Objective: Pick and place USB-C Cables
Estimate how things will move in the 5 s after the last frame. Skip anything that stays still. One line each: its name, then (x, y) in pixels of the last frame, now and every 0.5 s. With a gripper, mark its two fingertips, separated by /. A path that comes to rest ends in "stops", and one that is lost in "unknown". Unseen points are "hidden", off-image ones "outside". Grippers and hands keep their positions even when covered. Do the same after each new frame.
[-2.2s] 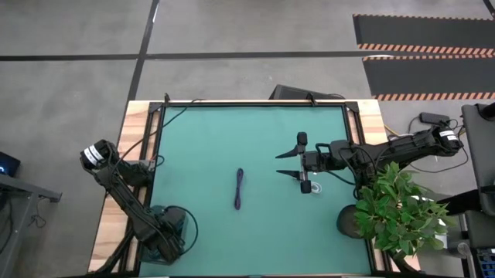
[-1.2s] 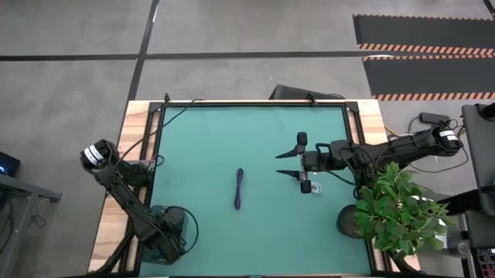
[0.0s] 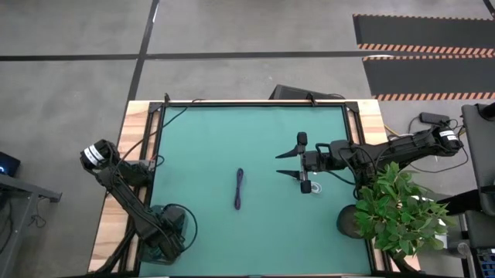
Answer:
robot's left gripper: (162, 232)/(163, 233) (162, 233)/(163, 234) (162, 233)/(163, 234) (162, 233)/(163, 235) (159, 235)/(161, 236) (159, 234)/(161, 236) (154, 238)/(160, 243) (172, 228)/(177, 233) (203, 185)/(207, 191) (235, 179)/(236, 187) (238, 180)/(239, 188)
robot's right gripper: (277, 170)/(276, 158) (277, 170)/(276, 158) (277, 170)/(276, 158) (277, 170)/(276, 158) (277, 170)/(276, 158) (277, 170)/(276, 158) (277, 170)/(276, 158) (277, 170)/(276, 159) (272, 167)/(274, 158) (307, 180)/(311, 172) (307, 185)/(312, 178)

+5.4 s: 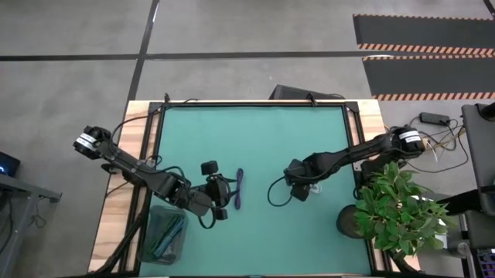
white cable with red strap: (310, 185) (310, 185) (280, 175) (271, 179) (263, 183) (262, 183) (262, 183) (256, 182) (229, 201) (193, 225) (159, 241)
robot's left gripper: (238, 181)/(240, 189) (241, 181)/(243, 189) (245, 182)/(247, 190) (249, 182)/(252, 190) (255, 182)/(258, 190) (261, 178)/(264, 186) (263, 181)/(264, 185) (260, 182)/(261, 183) (236, 206)/(237, 207) (183, 237)/(184, 238) (161, 235)/(163, 236)
robot's right gripper: (301, 184)/(305, 177) (301, 185)/(303, 179) (283, 179)/(283, 178) (267, 177)/(267, 176) (259, 183)/(259, 182) (259, 184)/(259, 183) (259, 186)/(258, 182) (260, 188)/(258, 178) (268, 176)/(267, 165) stops

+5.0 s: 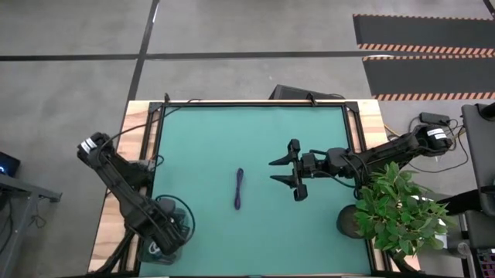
robot's left gripper: (161, 235)/(163, 236) (158, 230)/(160, 230) (158, 232)/(160, 233) (158, 232)/(160, 232) (157, 233)/(159, 234) (157, 234)/(159, 234) (155, 232)/(160, 234) (149, 239)/(154, 242) (163, 243)/(168, 246) (233, 211)/(236, 217) (240, 196)/(244, 200)
robot's right gripper: (270, 175)/(269, 164) (270, 176)/(269, 165) (270, 176)/(269, 165) (270, 177)/(268, 166) (270, 177)/(268, 166) (270, 177)/(268, 166) (270, 177)/(268, 166) (269, 178)/(268, 168) (270, 183)/(269, 174) (274, 195)/(273, 187) (275, 197)/(274, 189)

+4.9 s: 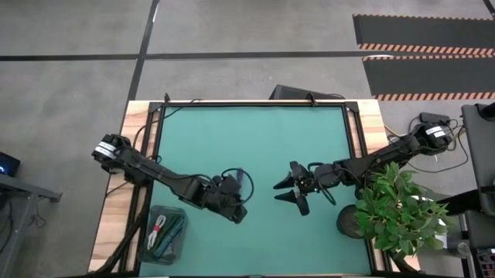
purple bundled cable: (238, 188) (238, 188) (238, 188) (238, 188) (238, 188) (236, 187) (237, 177) (243, 190) (245, 193) (245, 194) (247, 197)
robot's left gripper: (242, 197)/(245, 201) (241, 187)/(245, 192) (244, 184)/(248, 188) (242, 182)/(246, 186) (239, 182)/(243, 185) (236, 183)/(236, 184) (239, 176)/(239, 176) (241, 194)/(240, 194) (243, 193)/(243, 193) (249, 195)/(249, 196) (243, 197)/(243, 197)
robot's right gripper: (275, 197)/(274, 189) (275, 196)/(274, 188) (277, 195)/(275, 186) (278, 194)/(276, 185) (278, 193)/(276, 184) (278, 193)/(276, 184) (276, 189)/(275, 179) (272, 190)/(271, 180) stops

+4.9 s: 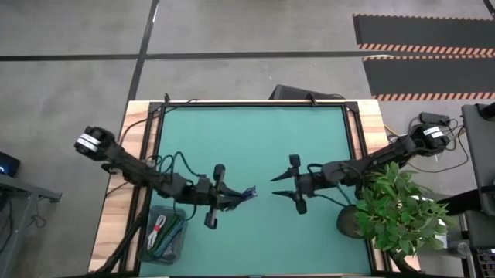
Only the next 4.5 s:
purple bundled cable: (246, 195) (252, 204) (239, 210) (185, 223) hidden hidden hidden hidden hidden hidden
robot's left gripper: (244, 197)/(244, 197) (250, 204)/(250, 204) (245, 206)/(245, 207) (182, 227)/(182, 227) (174, 235)/(174, 235) (169, 235)/(170, 235) (165, 237)/(165, 237) stops
robot's right gripper: (272, 192)/(270, 182) (276, 192)/(274, 182) (284, 188)/(282, 177) stops

